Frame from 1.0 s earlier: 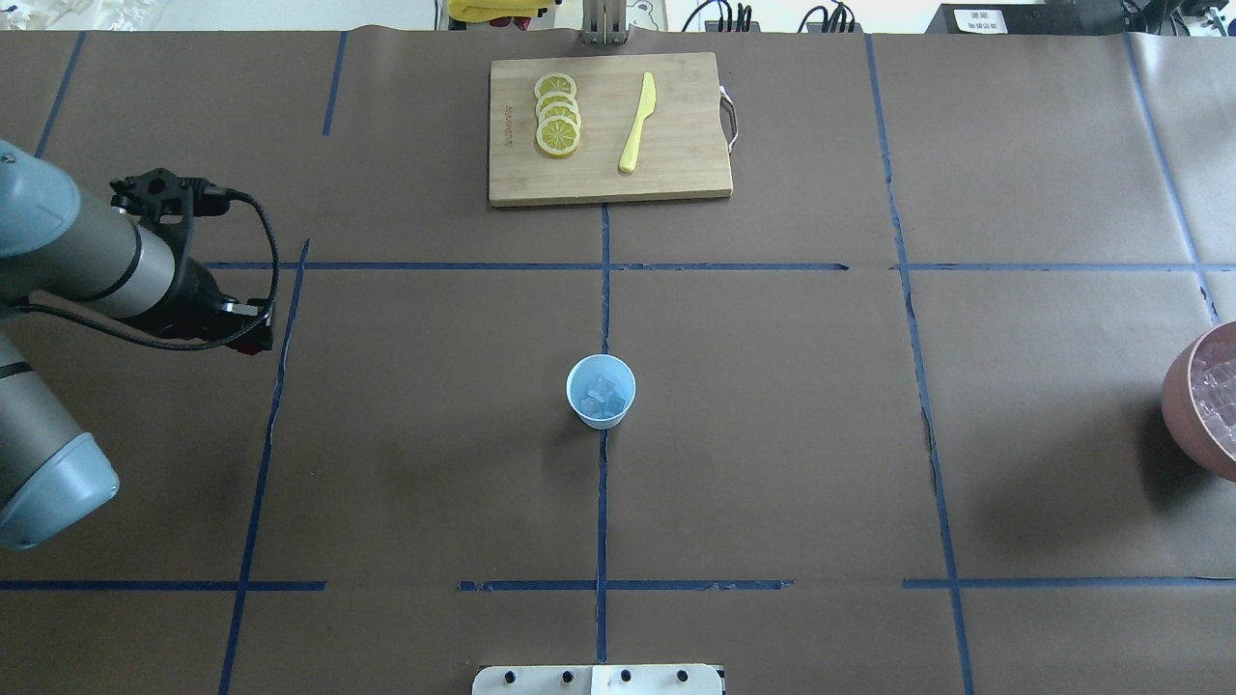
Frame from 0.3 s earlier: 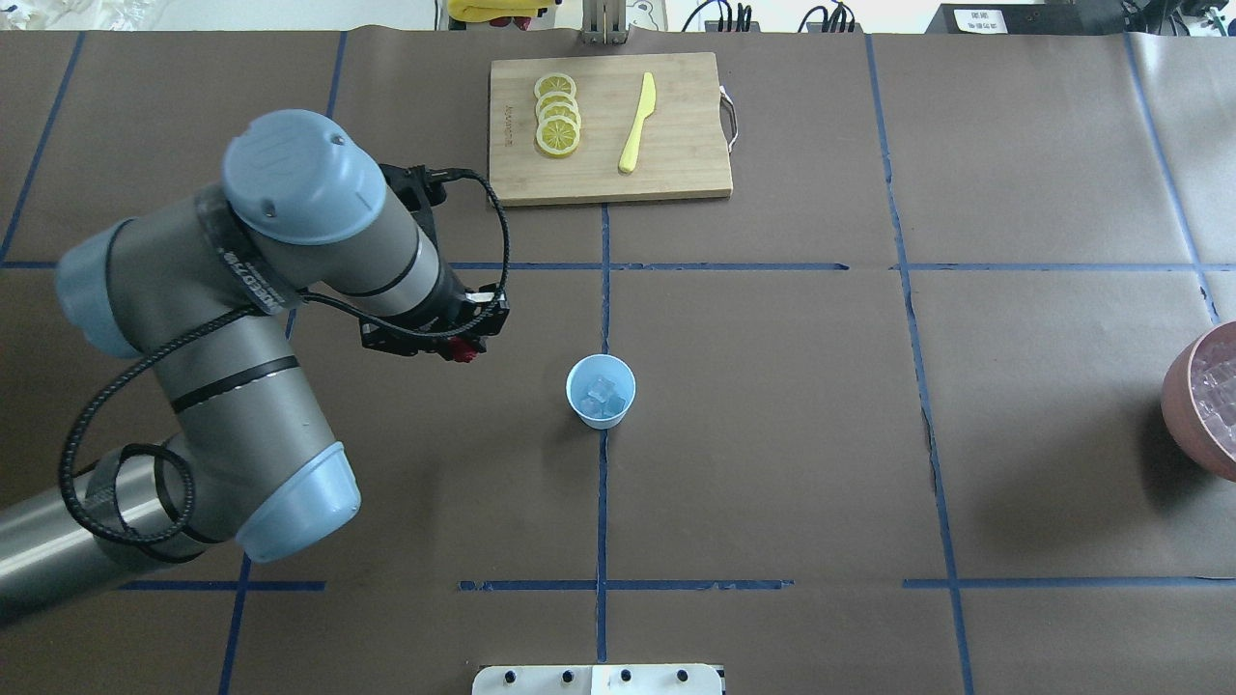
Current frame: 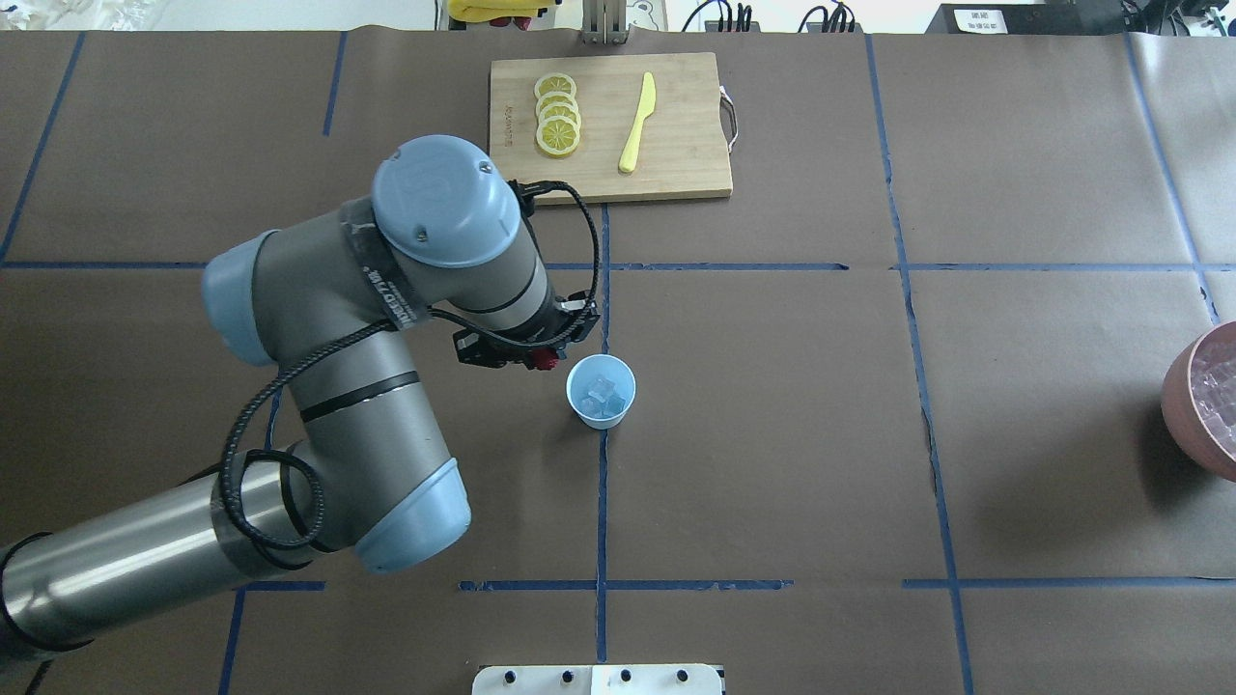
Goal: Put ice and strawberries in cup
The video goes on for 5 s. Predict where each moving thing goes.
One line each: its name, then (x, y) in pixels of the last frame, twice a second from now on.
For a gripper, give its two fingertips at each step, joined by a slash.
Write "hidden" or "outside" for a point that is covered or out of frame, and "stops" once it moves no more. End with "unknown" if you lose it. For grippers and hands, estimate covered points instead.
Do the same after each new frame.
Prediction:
red strawberry: (543, 357) (572, 382) (599, 406) stops
black gripper: (529, 357)/(556, 349) (555, 371)/(587, 361) (579, 384)/(616, 372) (540, 378)/(578, 368) (425, 363)/(463, 361) outside outside outside outside outside outside

